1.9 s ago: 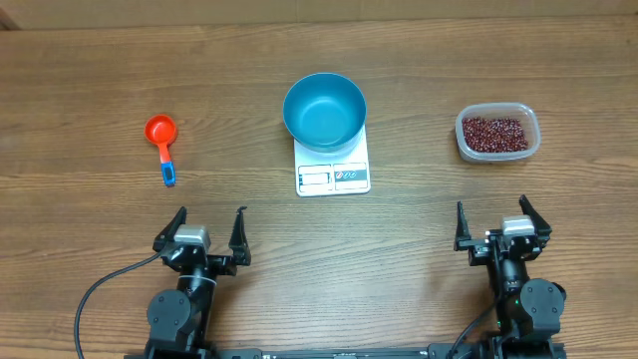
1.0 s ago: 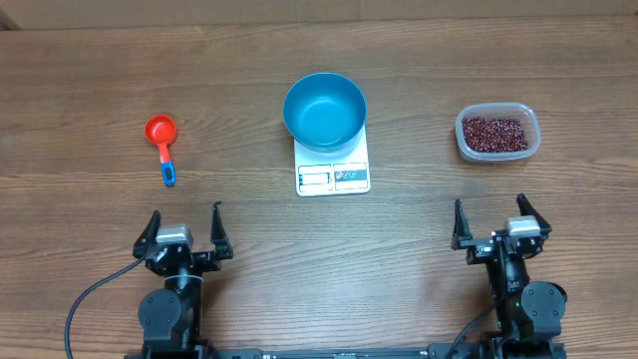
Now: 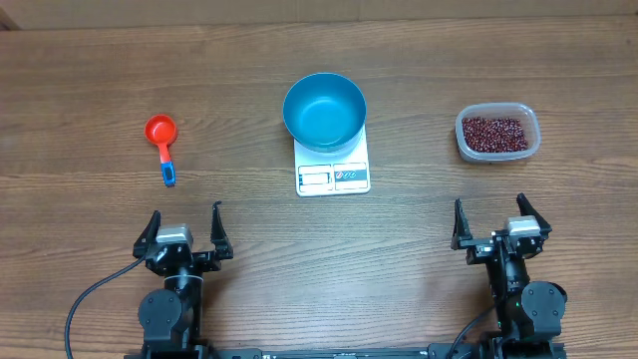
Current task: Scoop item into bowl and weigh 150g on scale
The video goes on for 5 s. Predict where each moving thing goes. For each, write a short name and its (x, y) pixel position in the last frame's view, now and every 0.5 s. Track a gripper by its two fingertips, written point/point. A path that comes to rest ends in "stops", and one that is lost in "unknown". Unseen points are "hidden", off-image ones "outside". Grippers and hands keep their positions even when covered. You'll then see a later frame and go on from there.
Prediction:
robot's left gripper: (160, 213)/(215, 208) (160, 213)/(214, 208) (160, 213)/(214, 208) (161, 213)/(215, 208) (164, 213)/(218, 211) (161, 175)/(218, 172) (167, 128)/(220, 120) (126, 137)/(154, 127) (135, 135)/(154, 128) (143, 140)/(159, 134) (154, 138)/(155, 138)

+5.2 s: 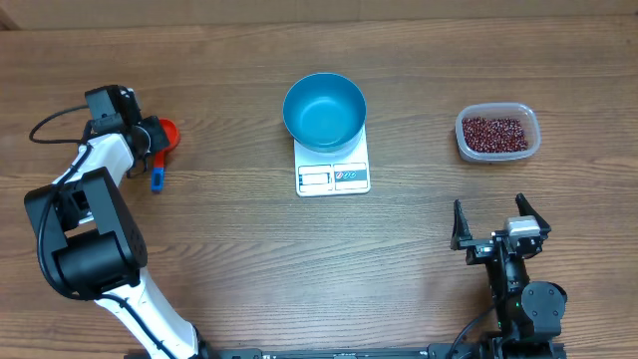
red scoop with blue handle: (161, 150) (164, 148) (189, 165) (217, 165) (230, 161) (238, 158) (250, 157) (272, 163) (286, 166) (292, 167) (293, 168)
robot's left gripper: (154, 138)/(154, 138) (138, 147)/(139, 147) (174, 173)/(174, 173) (201, 164)/(201, 164) (214, 161)/(215, 160) (216, 160)/(216, 160) (233, 164)/(233, 164) (255, 172)/(255, 171) (270, 176)/(270, 176) (276, 178)/(276, 178) (276, 178)/(276, 177)
robot's right gripper: (459, 202)/(516, 195) (459, 202)/(516, 195) (459, 202)/(515, 195) (424, 221)/(470, 196) (419, 226)/(455, 195) (398, 182)/(417, 155) (379, 162)/(385, 149) (359, 159)/(370, 160) (323, 169)/(336, 169) (312, 177)/(322, 177) (313, 179)/(319, 180)

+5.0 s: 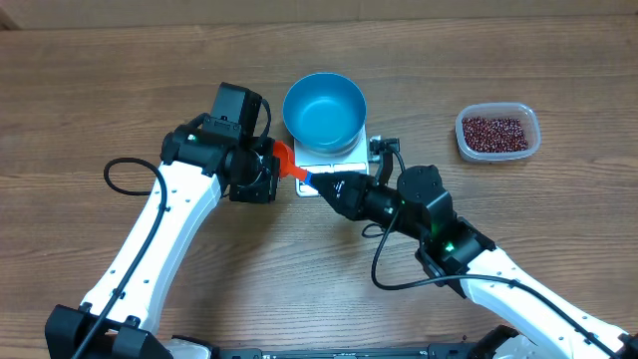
red scoop with blue handle: (293, 168) (296, 169) (298, 170) (309, 172) (320, 175) (341, 180) (392, 191) (406, 198) (408, 201) (412, 204) (416, 203)
robot's left gripper: (276, 178)/(276, 177) (279, 179)/(279, 179) (281, 179)/(281, 179) (282, 180)/(282, 179) (273, 195)/(279, 162) (258, 152)/(286, 134) (281, 128)/(316, 130) (283, 133)/(317, 139) (284, 131)/(316, 139) (285, 129)/(314, 142) (286, 130)/(312, 145)
robot's right gripper: (314, 179)/(320, 179) (312, 180)/(318, 180) (313, 179)/(318, 180) (316, 180)/(317, 180) (320, 182)/(320, 182) (356, 190)/(356, 190) (413, 198)/(413, 198) (421, 206)/(421, 206) (421, 211)/(421, 211) (424, 213)/(424, 213) (427, 212)/(427, 212)

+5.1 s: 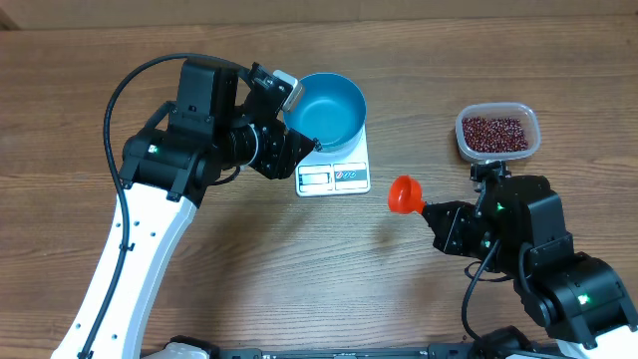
red scoop with blue handle: (417, 202) (417, 194) (415, 191) (435, 195) (455, 198) stops
robot's left gripper: (286, 130)/(312, 145) (289, 132)/(313, 146) (295, 139)/(310, 149) (325, 164)/(325, 164) (338, 174)/(338, 174) stops
robot's right gripper: (429, 211)/(429, 211) (429, 199)/(429, 199) (426, 199)/(426, 199) (449, 203)/(449, 203) (464, 205)/(464, 205) stops

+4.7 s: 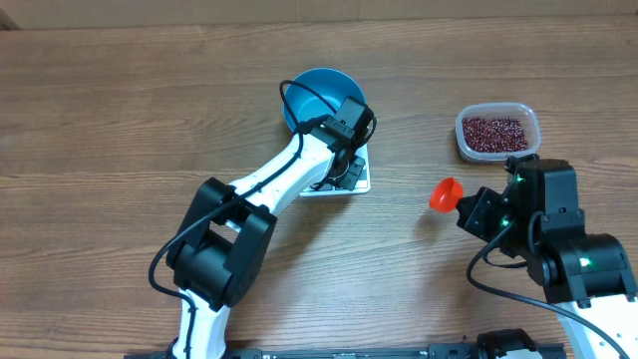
robot's left gripper: (338, 175)/(339, 175) (338, 175)/(339, 175) (341, 168)/(341, 168) (348, 164)/(348, 164) (345, 176)/(345, 176) (340, 171)/(340, 171) (338, 175)/(338, 175) stops

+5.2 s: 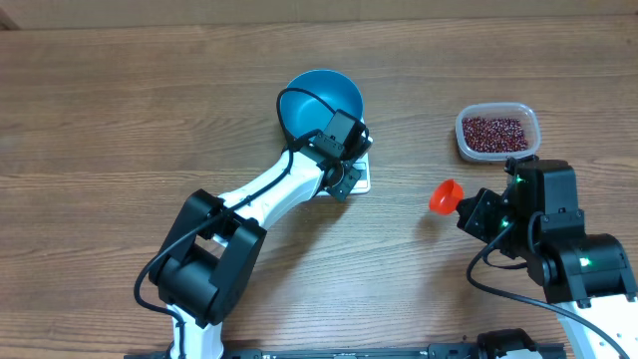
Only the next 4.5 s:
robot's left gripper: (337, 177)/(337, 177) (337, 176)/(337, 176) (338, 174)/(338, 174) (336, 172)/(337, 172) (337, 174)/(338, 174) (338, 173)/(338, 173) (337, 173)/(337, 173) (339, 184)/(339, 184) (343, 146)/(343, 146) (287, 173)/(287, 173)

